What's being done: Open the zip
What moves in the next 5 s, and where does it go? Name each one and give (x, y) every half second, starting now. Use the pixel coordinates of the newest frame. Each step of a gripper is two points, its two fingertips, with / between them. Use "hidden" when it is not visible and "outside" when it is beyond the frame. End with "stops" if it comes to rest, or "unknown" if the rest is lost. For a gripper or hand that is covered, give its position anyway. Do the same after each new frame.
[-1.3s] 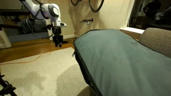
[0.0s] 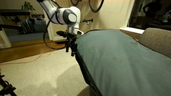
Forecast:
gripper: (72, 56)/(67, 52) (72, 57)/(66, 52) (71, 59)/(66, 54) (71, 58)/(66, 52) (72, 56)/(66, 51) (73, 57)/(67, 51) (74, 57)/(69, 52) (75, 58)/(70, 53) (74, 58)/(72, 55) (73, 56)/(73, 56) (72, 53)/(71, 53)

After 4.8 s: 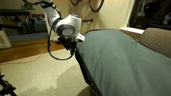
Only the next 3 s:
black zipper pull: (74, 53) (73, 51) (72, 49) stops
gripper: (72, 55)/(72, 54) (71, 52)/(71, 52) (71, 51)/(71, 51) (71, 51)/(71, 51) (67, 50)/(64, 47) (71, 50)/(65, 47) (73, 52)/(67, 49)

